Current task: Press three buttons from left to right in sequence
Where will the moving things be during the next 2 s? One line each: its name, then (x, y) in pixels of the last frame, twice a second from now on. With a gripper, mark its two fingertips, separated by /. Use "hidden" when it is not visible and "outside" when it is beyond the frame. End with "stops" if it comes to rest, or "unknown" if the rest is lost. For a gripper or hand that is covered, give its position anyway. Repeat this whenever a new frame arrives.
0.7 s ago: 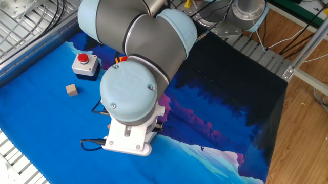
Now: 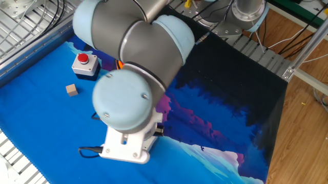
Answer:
gripper: (144, 133)/(144, 133) (141, 127)/(141, 126) (133, 127)/(132, 127) (104, 137)/(104, 137) (82, 129)/(82, 129)

